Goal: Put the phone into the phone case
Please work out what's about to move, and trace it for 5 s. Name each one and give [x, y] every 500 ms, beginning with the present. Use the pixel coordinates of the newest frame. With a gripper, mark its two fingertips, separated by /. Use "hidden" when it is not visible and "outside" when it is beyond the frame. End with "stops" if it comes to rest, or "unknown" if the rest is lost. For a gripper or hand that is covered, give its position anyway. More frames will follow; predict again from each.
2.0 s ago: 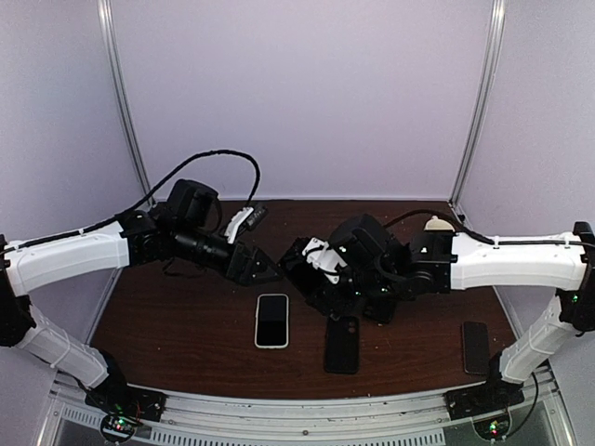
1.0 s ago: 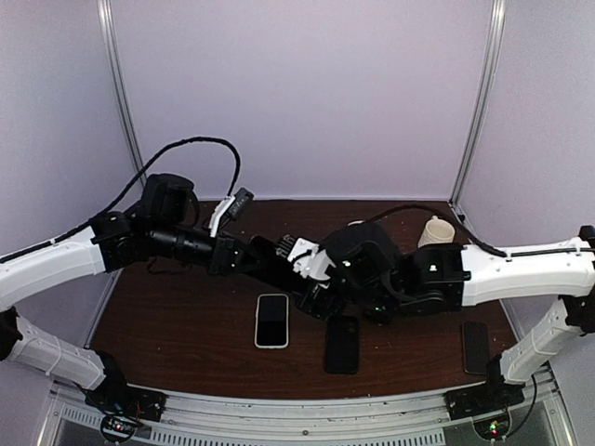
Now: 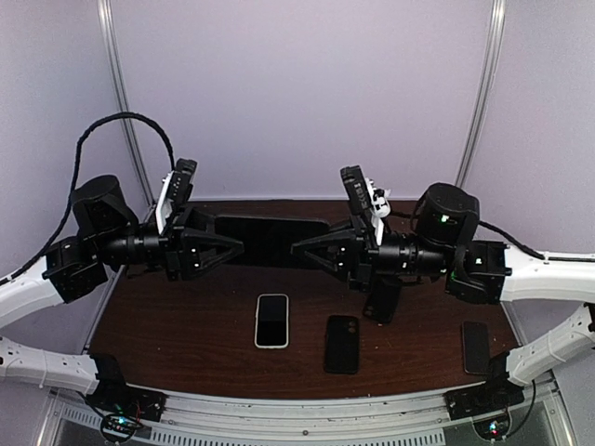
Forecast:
black phone: [271, 242] [313, 238] [324, 280] [325, 277] [327, 266] [314, 222] [311, 211] [313, 214] [323, 226] [366, 291] [352, 330]
robot's left gripper: [244, 229]/[243, 246] [263, 263]/[255, 313] [288, 284]/[287, 304] [300, 285]/[300, 299] [304, 291]/[304, 295] [298, 238]/[300, 241] [293, 231]/[295, 234] [293, 234]/[296, 237] [292, 237]/[301, 249] [287, 321]/[292, 335] [306, 348]/[308, 359]
robot's right gripper: [294, 246]/[295, 244] [342, 236]/[341, 233] [344, 271]/[344, 268] [343, 270]/[342, 267] [342, 269]/[340, 244] [302, 237]/[338, 220] [293, 185]/[338, 191] [288, 193]/[333, 201] [294, 204]/[325, 208] [359, 275]/[387, 274] [353, 300]/[378, 301]

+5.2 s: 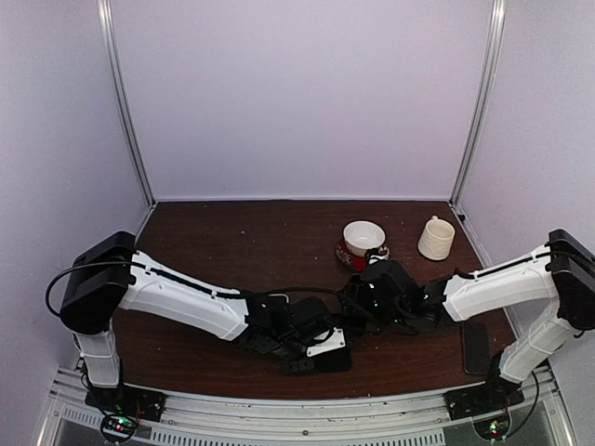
robot's left gripper: [312, 351]/[313, 358] [313, 346]/[315, 353] [252, 291]/[269, 310] [238, 296]/[259, 311] [241, 298]/[261, 313] [241, 298]/[262, 313] [241, 297]/[262, 313] [238, 291]/[260, 307] [286, 300]/[302, 312] [321, 292]/[329, 297] [323, 303]/[330, 309]
robot's right gripper: [341, 295]/[365, 297] [350, 284]/[376, 283] [318, 308]/[348, 302] [315, 318]/[345, 313] [315, 325]/[345, 320] [316, 326]/[344, 319] [315, 325]/[346, 318] [320, 328]/[353, 320] [335, 332]/[361, 328] [349, 369]/[358, 366] [353, 370]/[358, 369]

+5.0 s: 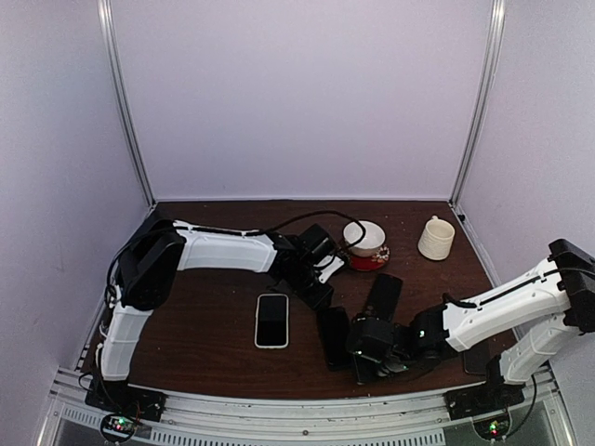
robot's left gripper: [322, 302]/[329, 308] [323, 307]/[329, 314] [312, 295]/[323, 309] [289, 297]/[302, 310] [290, 297]/[302, 310] [287, 298]/[299, 310] [279, 292]/[292, 303] [279, 292]/[292, 303] [279, 292]/[292, 304] [281, 300]/[294, 311] [282, 303]/[296, 314]
robot's right gripper: [353, 371]/[358, 370] [355, 369]/[364, 368] [350, 363]/[363, 359] [335, 364]/[340, 363] [338, 365]/[338, 365] [326, 352]/[337, 347] [333, 358]/[335, 358] [336, 361]/[337, 360] [327, 359]/[348, 349] [325, 342]/[363, 332] [323, 342]/[358, 332]

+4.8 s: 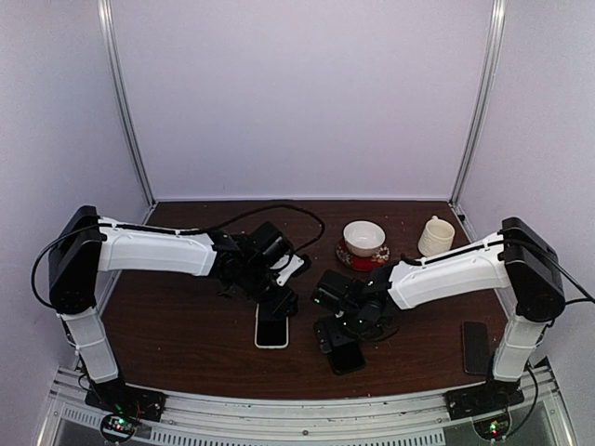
black phone: [340, 345] [339, 337] [338, 330] [335, 323] [329, 319] [328, 325] [331, 327] [332, 331] [336, 308] [341, 281] [348, 264]
black phone case: [340, 345] [339, 337] [338, 330] [335, 323] [329, 319] [328, 325] [331, 327] [332, 331] [336, 308] [341, 281] [348, 264]
robot's left gripper: [282, 303]/[296, 314] [283, 303]/[296, 314] [281, 302]/[296, 314] [290, 288]/[312, 298] [310, 298]/[317, 300] [314, 310]/[319, 311] [319, 311]/[322, 315] [324, 315]/[325, 322] [324, 317]/[324, 324] [312, 287]/[311, 318] [321, 298]/[320, 307]
robot's right gripper: [322, 343]/[358, 333] [326, 340]/[353, 332] [324, 340]/[351, 331] [317, 320]/[344, 307] [309, 317]/[335, 301] [306, 329]/[337, 308] [328, 329]/[346, 307] [337, 329]/[341, 320] [336, 330]/[337, 327] [356, 268]/[356, 264] [357, 264]/[357, 260]

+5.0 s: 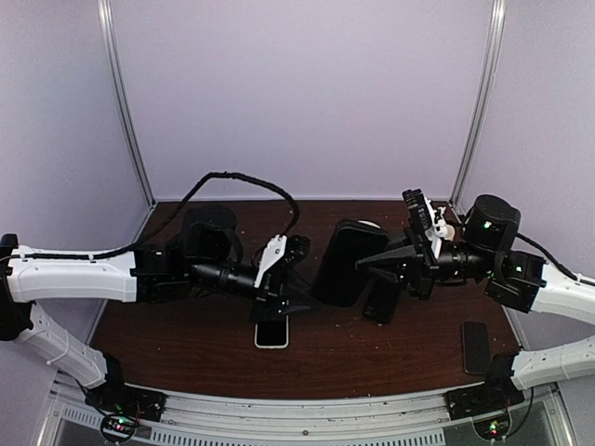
black phone: [348, 264] [351, 269] [350, 273] [344, 280] [334, 292] [320, 306] [308, 320] stops
black phone case: [348, 264] [351, 269] [350, 273] [344, 280] [334, 292] [320, 306] [308, 320] stops
robot's left gripper: [321, 298]/[320, 307] [324, 295]/[324, 300] [325, 297]/[326, 307] [327, 303]/[327, 307] [321, 301]/[322, 306] [240, 247]/[269, 262] [215, 267]/[245, 282] [217, 271]/[247, 286] [220, 273]/[249, 288] [222, 274]/[250, 289] [224, 277]/[252, 292]
robot's right gripper: [357, 264]/[357, 260] [357, 267]/[355, 258] [348, 262]/[347, 258] [341, 276]/[340, 259] [336, 291]/[336, 289] [313, 298]/[314, 297] [308, 321]/[311, 322] [307, 320]/[321, 322] [306, 335]/[328, 333] [308, 340]/[328, 337] [347, 305]/[376, 297]

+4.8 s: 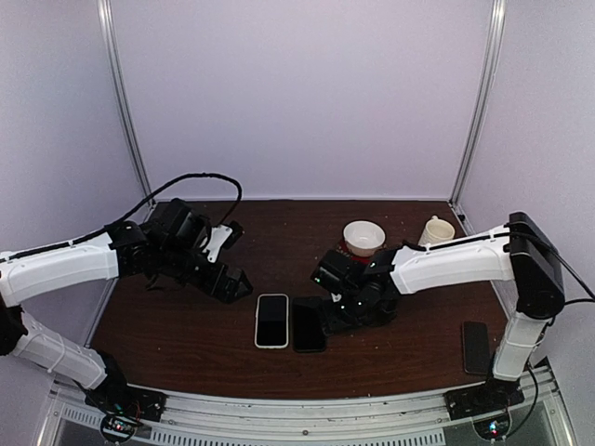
smaller black phone case: [382, 298] [382, 298] [381, 298] [372, 317] [358, 350] [362, 347] [373, 315] [373, 302] [370, 303] [362, 309] [358, 314]
robot's left gripper: [223, 276]/[251, 291] [225, 279]/[253, 294] [226, 283]/[254, 298] [227, 283]/[255, 298] [227, 283]/[255, 299] [229, 284]/[256, 299] [230, 284]/[257, 299] [230, 282]/[257, 298] [233, 269]/[259, 285] [225, 264]/[250, 284] [223, 264]/[248, 286]
robot's right gripper: [323, 327]/[349, 321] [365, 303]/[389, 296] [363, 298]/[381, 293] [360, 314]/[360, 314] [354, 359]/[364, 349] [348, 370]/[356, 367] [385, 320]/[395, 318] [392, 298]/[414, 295] [386, 298]/[404, 299] [379, 298]/[385, 296] [368, 294]/[377, 288]

